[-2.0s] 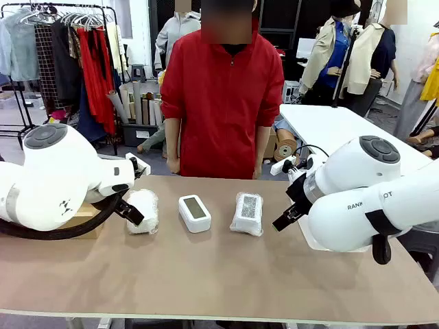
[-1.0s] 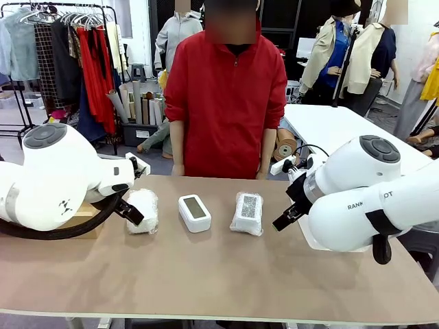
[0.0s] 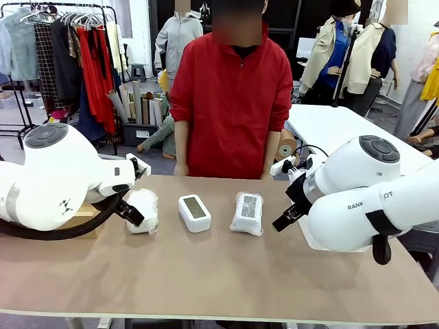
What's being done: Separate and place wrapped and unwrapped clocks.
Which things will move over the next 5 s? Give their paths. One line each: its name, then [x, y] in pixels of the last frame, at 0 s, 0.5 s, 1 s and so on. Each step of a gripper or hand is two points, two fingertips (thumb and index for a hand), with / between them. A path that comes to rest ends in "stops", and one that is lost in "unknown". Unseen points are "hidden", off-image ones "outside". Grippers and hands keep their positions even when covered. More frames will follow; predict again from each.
robot's left gripper: [138, 223]/[116, 209] [144, 226]/[123, 211] [144, 205]/[133, 190] [136, 199]/[138, 179] [136, 199]/[140, 178] [132, 194]/[139, 174] [115, 169]/[125, 149] [108, 159]/[117, 141] [99, 154]/[108, 138] [95, 149]/[104, 134] [95, 150]/[104, 134]
robot's right gripper: [297, 213]/[276, 228] [286, 221]/[266, 238] [278, 209]/[265, 226] [275, 189]/[269, 205] [277, 187]/[273, 204] [277, 175]/[278, 194] [289, 152]/[297, 171] [300, 142]/[306, 157] [307, 137]/[313, 152] [309, 134]/[315, 148] [309, 134]/[314, 148]

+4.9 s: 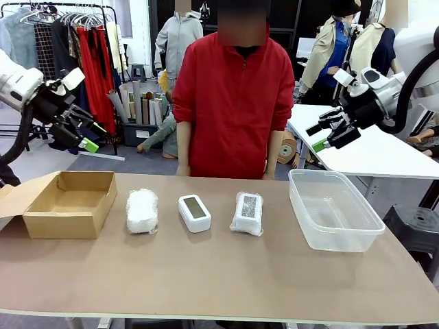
hand on the left: [189, 178]/[185, 183] [176, 171]/[168, 180] [163, 164]/[151, 178] [162, 165]/[149, 180] [159, 166]/[147, 180] [160, 165]/[148, 178] [162, 163]/[150, 177] stops
robot's left gripper: [95, 150]/[104, 134] [95, 150]/[104, 134] [95, 150]/[104, 134] [95, 150]/[104, 134] [95, 150]/[104, 134] [95, 151]/[102, 136] [106, 153]/[100, 138] [136, 165]/[118, 153] [142, 167]/[124, 156] [146, 174]/[125, 165] [160, 185]/[133, 182]

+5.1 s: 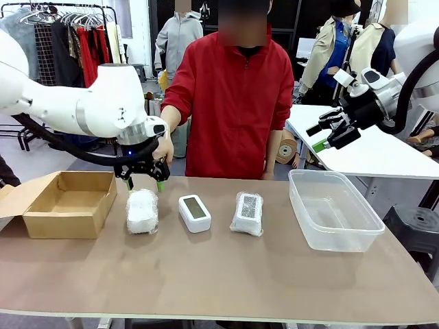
white bubble-wrapped clock: [142, 212] [142, 212] [142, 212] [142, 212] [142, 212] [142, 212] [142, 209] [136, 171] [131, 134] [131, 110] [132, 109]
hand on the left: [163, 162]/[152, 175] [164, 163]/[152, 175] [165, 163]/[153, 175] [165, 163]/[155, 175] [165, 163]/[155, 175] [165, 163]/[154, 175] [170, 158]/[163, 170] [176, 165]/[171, 173] [183, 171]/[179, 176] stops
robot's left gripper: [160, 188]/[133, 186] [157, 197]/[128, 199] [156, 199]/[127, 201] [155, 208]/[126, 210] [155, 210]/[127, 212] [156, 213]/[129, 215] [154, 211]/[131, 212] [145, 183]/[121, 182] [137, 136]/[112, 133] [141, 111]/[118, 107] [142, 112]/[120, 108]

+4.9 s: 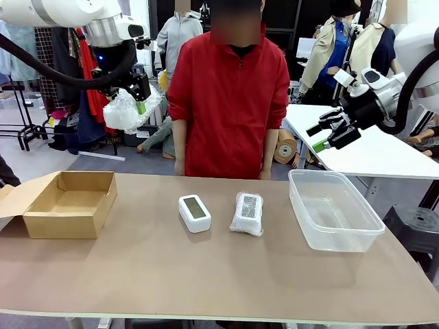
white bubble-wrapped clock: [132, 109] [132, 110] [132, 110] [115, 121] [93, 138] [70, 159] [58, 171] [56, 177] [60, 184] [64, 191] [64, 197]
hand on the left: [183, 174]/[180, 178] [182, 175]/[180, 178] [182, 175]/[180, 178] [184, 176]/[181, 179] [184, 176]/[181, 179] [180, 176]/[177, 179] [175, 176]/[172, 180] [171, 177]/[168, 181] [169, 178]/[166, 182] stops
hand on the right: [260, 181]/[263, 186] [259, 181]/[263, 186] [259, 181]/[263, 186] [260, 181]/[264, 186] [260, 181]/[263, 186] [257, 180]/[260, 185] [253, 180]/[256, 185] [250, 180]/[253, 185] stops
robot's left gripper: [142, 112]/[119, 107] [142, 112]/[120, 108] [142, 112]/[120, 108] [131, 121]/[108, 116] [106, 141]/[81, 135] [82, 163]/[56, 156] [66, 175]/[40, 166] [68, 176]/[42, 167] [72, 183]/[46, 175] [79, 192]/[54, 185] [76, 200]/[51, 193]

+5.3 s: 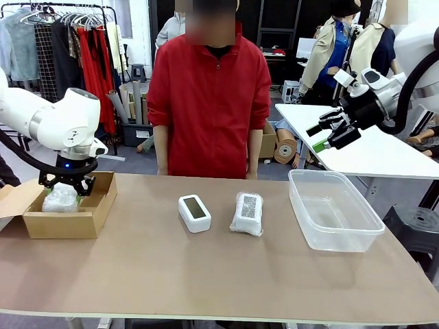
robot's left gripper: [75, 203]/[50, 197] [73, 204]/[48, 197] [71, 206]/[47, 199] [71, 206]/[48, 198] [75, 203]/[46, 193] [74, 195]/[45, 186] [74, 181]/[43, 174] [75, 177]/[43, 171] [75, 178]/[43, 172] [75, 178]/[43, 171] [78, 171]/[48, 165]

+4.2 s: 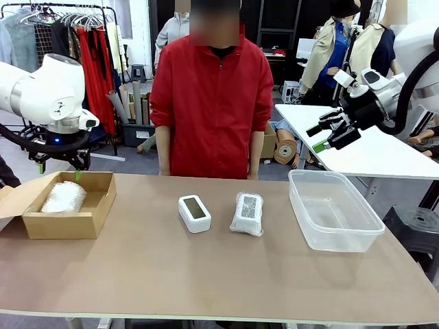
hand on the left: [169, 181]/[166, 186] [172, 180]/[168, 185] [174, 179]/[171, 184] [176, 179]/[173, 184] [177, 179]/[173, 184] stops
hand on the right: [248, 183]/[251, 188] [251, 183]/[254, 188] [254, 183]/[257, 188] [256, 183]/[259, 188] [256, 183]/[260, 188] [256, 183]/[259, 188] [256, 183]/[259, 188] [257, 182]/[261, 187] [260, 181]/[264, 185] [262, 180]/[267, 183] [251, 170]/[252, 171]
robot's left gripper: [75, 178]/[43, 171] [75, 178]/[44, 171] [80, 161]/[52, 156] [86, 139]/[70, 133] [95, 126]/[93, 115] [90, 127]/[99, 111] [91, 128]/[104, 115] [94, 125]/[106, 113] stops

